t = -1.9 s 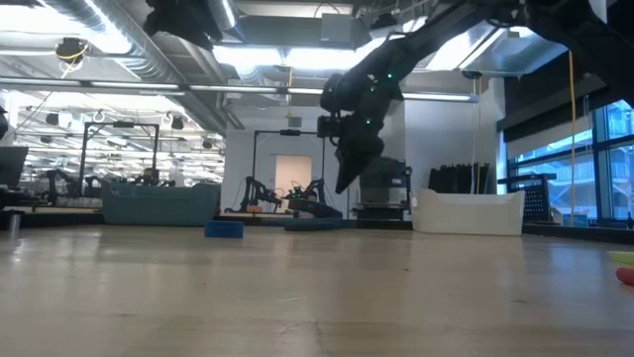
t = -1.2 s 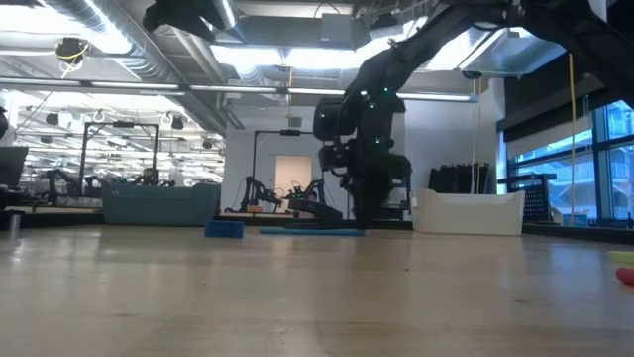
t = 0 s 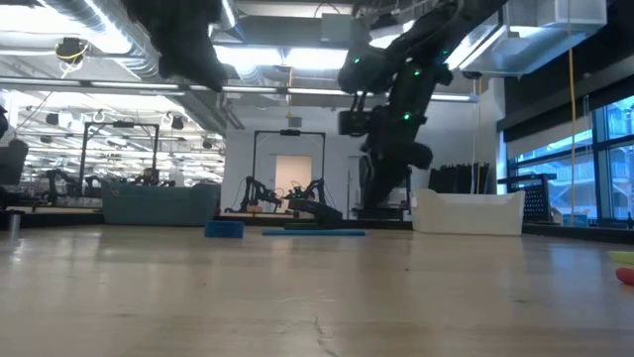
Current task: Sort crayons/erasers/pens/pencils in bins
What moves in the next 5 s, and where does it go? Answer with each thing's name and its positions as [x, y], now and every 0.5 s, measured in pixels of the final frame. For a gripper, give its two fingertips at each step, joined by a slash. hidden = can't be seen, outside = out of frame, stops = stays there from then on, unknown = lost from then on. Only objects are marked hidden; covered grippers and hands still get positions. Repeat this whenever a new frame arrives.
blue pen: [314, 233] [314, 233] [314, 233] [314, 233] [309, 233] [301, 232] [284, 186] [235, 162] [185, 171] [155, 178] hidden
robot's left gripper: [220, 88]/[224, 78] [259, 140]/[262, 133] [306, 204]/[309, 202] [315, 234]/[318, 234] [301, 243]/[302, 243] [301, 237]/[301, 237] [284, 188]/[284, 188] [224, 159]/[224, 160] [184, 167]/[184, 168] [158, 179]/[160, 180] [161, 172]/[165, 174]
robot's right gripper: [368, 208]/[366, 205] [366, 202]/[365, 200] [387, 156]/[388, 156] [399, 139]/[402, 139] [398, 131]/[402, 131] [398, 130]/[401, 131] [396, 130]/[399, 130] [391, 128]/[395, 129] [391, 129]/[395, 129] [388, 130]/[391, 130] [383, 127]/[386, 129]

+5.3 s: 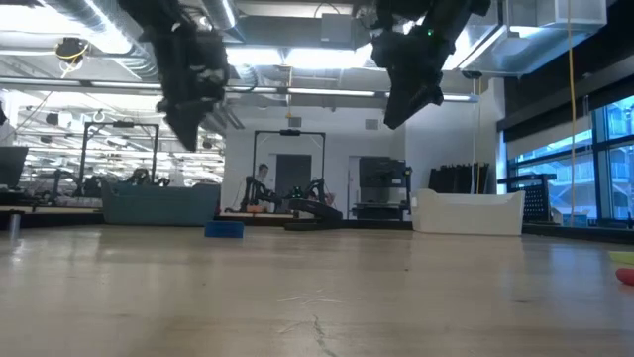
blue eraser: [224, 229] [224, 229] [224, 229] [224, 229] [234, 210] [307, 165] [394, 156] [438, 169] hidden hidden hidden
robot's left gripper: [188, 150]/[192, 152] [217, 117]/[218, 115] [180, 73]/[180, 68] [155, 60]/[155, 53] [158, 59]/[158, 53] [156, 61]/[157, 56] [179, 48]/[180, 42] [202, 36]/[204, 29] [220, 57]/[223, 52] [223, 64]/[227, 58] [279, 58]/[281, 50]
robot's right gripper: [386, 124]/[390, 128] [326, 103]/[331, 112] [224, 164]/[236, 167] [229, 231]/[237, 230] [227, 229]/[229, 229] [315, 146]/[315, 146] [413, 153]/[414, 153] [451, 192]/[452, 192] [450, 222]/[454, 222] [445, 193]/[454, 194] [459, 137]/[471, 141]

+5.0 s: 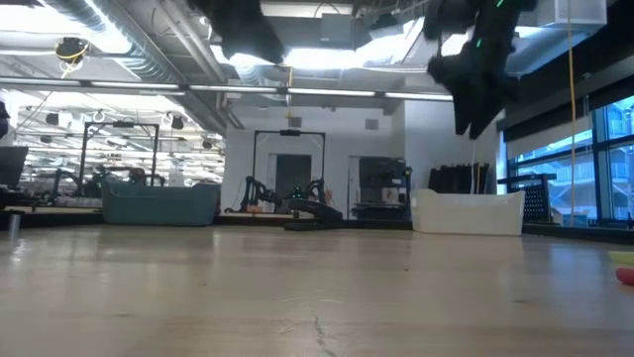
robot's left gripper: [279, 58]/[281, 50] [338, 49]/[333, 36] [402, 5]/outside outside outside outside outside outside outside outside outside
robot's right gripper: [459, 137]/[471, 141] [521, 101]/[534, 112] [599, 73]/[585, 92] [626, 86]/[564, 99] outside/[586, 168] outside/[614, 288] outside outside outside [583, 232]/[560, 231] [357, 24]/[349, 30]

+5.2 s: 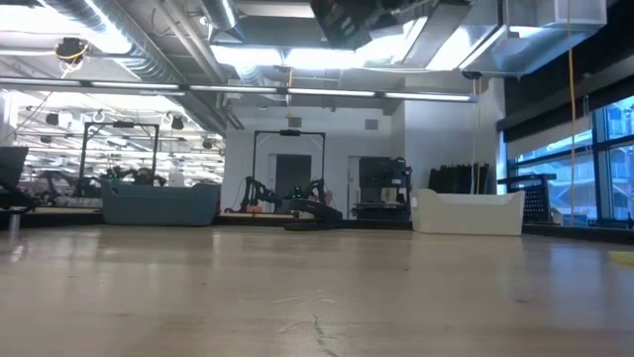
robot's right gripper: outside outside outside outside outside outside/[281, 9] [349, 95]/[352, 109] [354, 101]/[357, 114] [390, 128]/[392, 135] [447, 166]/[447, 167] outside/[610, 211]

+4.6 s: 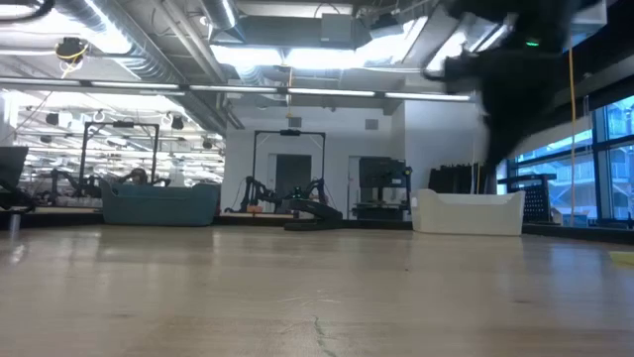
yellow eraser: [624, 258] [624, 258] [624, 258] [624, 258] [624, 258] [595, 246] [523, 216] [454, 185] [402, 150] [380, 132] [393, 141]
robot's left gripper: outside outside outside outside outside outside outside outside outside outside [184, 13]/outside
robot's right gripper: [480, 174]/[480, 176] outside/[632, 223] outside/[577, 192] outside/[600, 245] outside/[622, 275] outside [602, 249]/[571, 246] [455, 187]/[437, 185] [392, 148]/[383, 147] [381, 134]/[377, 133] [386, 139]/[384, 138]

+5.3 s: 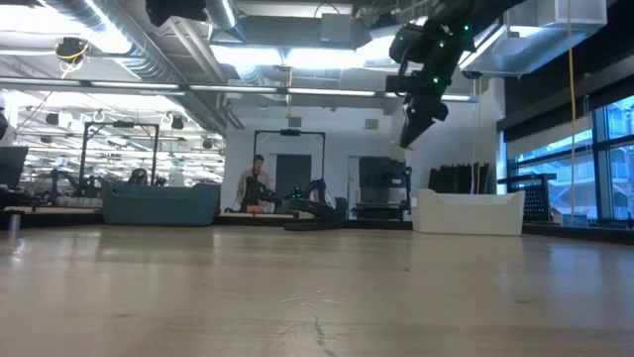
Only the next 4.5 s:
yellow eraser: [402, 146] [431, 169] [439, 179] [439, 179] hidden hidden hidden hidden hidden hidden
robot's left gripper: [203, 18]/[202, 7] [219, 33]/[218, 25] [228, 54]/[228, 47] [226, 56]/[226, 49] [222, 61]/[224, 56] [218, 52]/[220, 46] [209, 8]/[209, 2] outside outside outside
robot's right gripper: [401, 146]/[400, 145] [429, 168]/[429, 167] [436, 181]/[436, 179] [433, 182]/[434, 181] [440, 213]/[442, 212] [437, 210]/[443, 208] [397, 112]/[401, 115] outside outside [435, 11]/[435, 11]

